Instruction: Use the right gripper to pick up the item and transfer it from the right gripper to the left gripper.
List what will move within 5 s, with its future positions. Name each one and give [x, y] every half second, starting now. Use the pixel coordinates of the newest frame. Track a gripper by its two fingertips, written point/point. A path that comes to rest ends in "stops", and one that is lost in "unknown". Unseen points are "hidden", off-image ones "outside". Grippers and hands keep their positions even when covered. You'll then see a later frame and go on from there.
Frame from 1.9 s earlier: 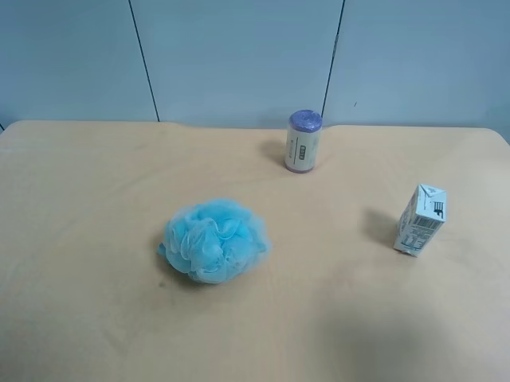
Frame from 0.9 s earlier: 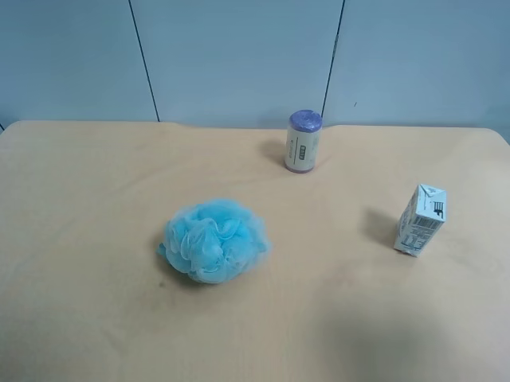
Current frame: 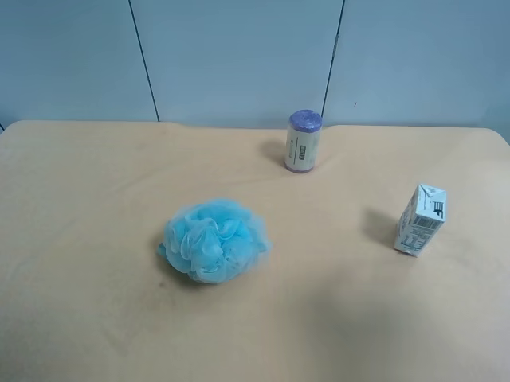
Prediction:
right gripper: outside outside [436, 177]/[508, 208] [417, 184]/[488, 214] [386, 200]/[451, 229] [378, 195]/[443, 225] [386, 199]/[454, 224] [388, 200]/[457, 224] [387, 206]/[449, 229] [392, 208]/[446, 228] [399, 214]/[437, 227]

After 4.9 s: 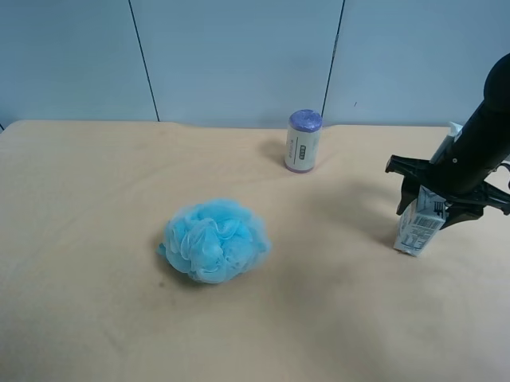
blue and white milk carton: [420, 220] [417, 221] [413, 214] [371, 183] [317, 149] [280, 147] [242, 155] [235, 163] [240, 166] [245, 164] [237, 163]
left gripper: outside outside outside outside outside outside outside outside [98, 150]/[60, 168] [150, 136]/[139, 173] [178, 136]/[173, 178]
right gripper: [398, 213]/[438, 228] [402, 215]/[432, 224] [401, 207]/[430, 214] [365, 172]/[394, 184] [318, 133]/[345, 153] [284, 131]/[309, 154] [248, 143]/[271, 165] [241, 151]/[262, 172] [246, 155]/[267, 175] [250, 154]/[271, 175] [243, 154]/[264, 174]

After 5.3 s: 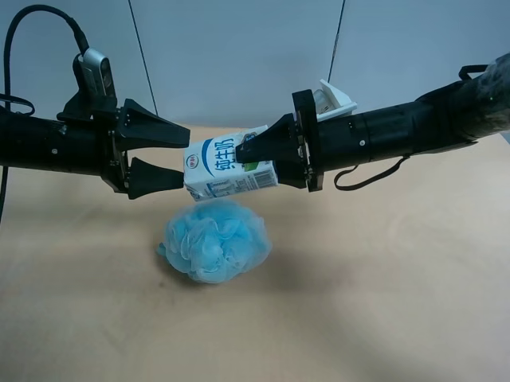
blue and white milk carton: [230, 163] [229, 157] [228, 152] [226, 145] [227, 143] [231, 144] [230, 141] [229, 119] [230, 112] [230, 117] [229, 117]
left gripper: [189, 138]/[183, 180] [205, 138]/[196, 178] [214, 139]/[202, 177] [213, 138]/[203, 166] [213, 137]/[203, 161] [213, 137]/[203, 160] [212, 131]/[202, 155] [209, 110]/[200, 136] [210, 102]/[201, 129] [210, 107]/[201, 134] [210, 107]/[201, 134]
right gripper: [237, 154]/[258, 174] [235, 147]/[257, 169] [234, 142]/[256, 165] [234, 137]/[255, 160] [233, 133]/[254, 160] [232, 129]/[255, 162] [234, 133]/[262, 171] [261, 169]/[293, 183] [358, 159]/[381, 158] outside outside

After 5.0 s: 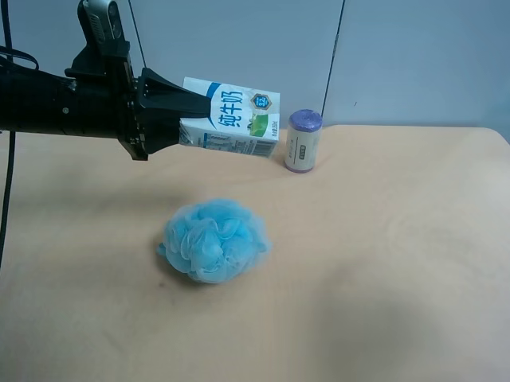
blue and white milk carton: [229, 117] [229, 117] [229, 117] [230, 116] [205, 123] [130, 150] [90, 166] [97, 175] [100, 176] [103, 183] [102, 182]
left gripper: [210, 107]/[201, 134] [210, 107]/[201, 134] [210, 107]/[201, 134] [210, 106]/[200, 132] [191, 115]/[176, 134] [131, 144]/[107, 147] [96, 160]/[71, 159] [103, 170]/[80, 167] [106, 172]/[83, 169] [112, 182]/[81, 176] [118, 179]/[64, 169]

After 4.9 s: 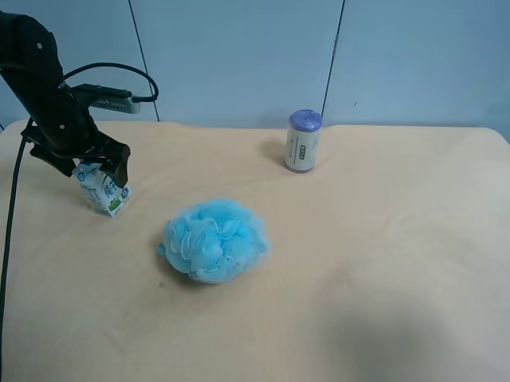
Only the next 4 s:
left gripper: [124, 185]/[70, 175] [100, 158]/[42, 146] [57, 108]/[0, 92] outside outside outside outside outside outside

